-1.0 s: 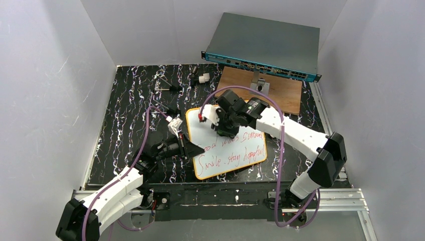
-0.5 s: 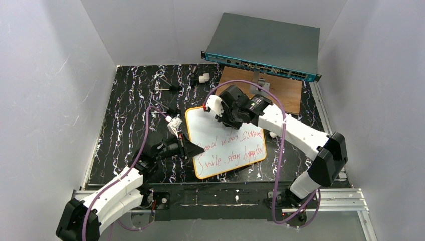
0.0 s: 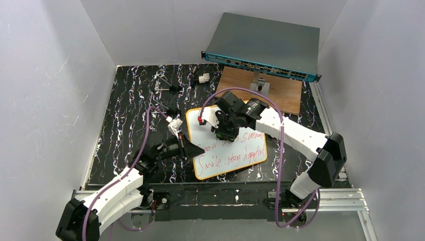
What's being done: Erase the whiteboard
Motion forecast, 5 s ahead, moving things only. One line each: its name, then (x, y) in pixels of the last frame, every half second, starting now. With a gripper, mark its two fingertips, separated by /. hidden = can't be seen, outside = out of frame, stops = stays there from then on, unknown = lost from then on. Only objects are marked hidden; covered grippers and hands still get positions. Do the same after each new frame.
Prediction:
green and black eraser: (226, 136) (228, 132) (231, 128) (233, 125) (235, 122) (236, 123) (231, 130) (233, 128) (234, 130) (234, 133) (236, 131)
robot's right gripper: (225, 137)/(226, 133) (231, 125)/(232, 122) (227, 135)/(228, 132) (232, 127)/(233, 123) (229, 130)/(230, 127) (232, 128)/(233, 124) (234, 127)/(235, 123) (230, 133)/(231, 130) (240, 121)/(242, 118) (231, 136)/(232, 133) (243, 123)/(245, 120)

